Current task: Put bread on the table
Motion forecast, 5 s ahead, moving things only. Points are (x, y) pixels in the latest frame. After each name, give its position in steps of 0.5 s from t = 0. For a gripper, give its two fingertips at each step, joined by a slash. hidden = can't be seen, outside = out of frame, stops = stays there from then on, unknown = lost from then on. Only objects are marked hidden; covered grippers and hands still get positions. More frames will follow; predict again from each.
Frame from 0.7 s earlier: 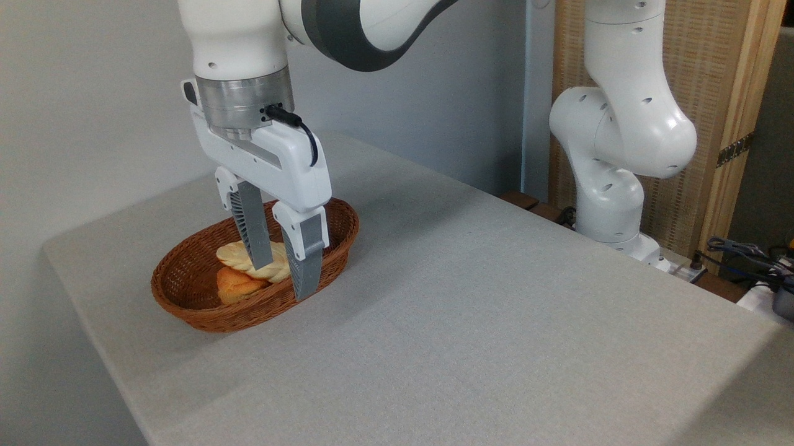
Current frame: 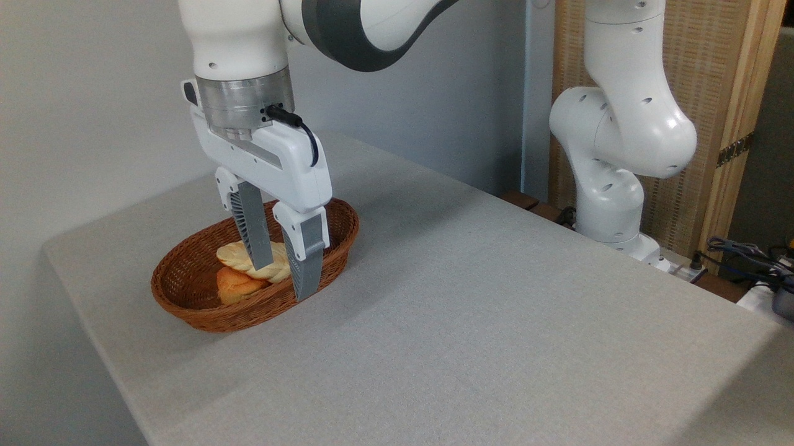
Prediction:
robot gripper: (263, 265)/(304, 297) (263, 265)/(304, 297) (255, 258)/(289, 290) (232, 243)/(261, 275) (226, 241)/(252, 273) (225, 244)/(248, 275) (225, 247)/(249, 277) (227, 249)/(248, 272) (233, 252)/(246, 267) (234, 252)/(243, 262) (240, 240)/(249, 250)

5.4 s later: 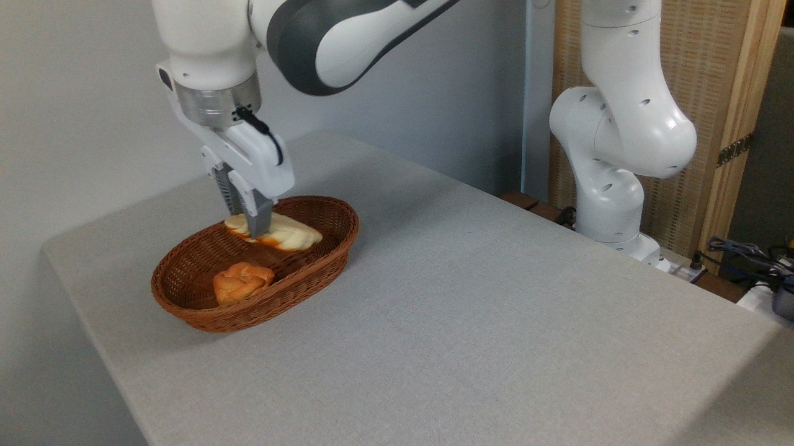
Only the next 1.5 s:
pale long bread: (274, 232) (295, 253) (315, 275) (331, 292)
robot gripper: (248, 225)/(259, 235) (266, 241)/(279, 252) (284, 256)/(298, 269) (298, 268)/(314, 282)

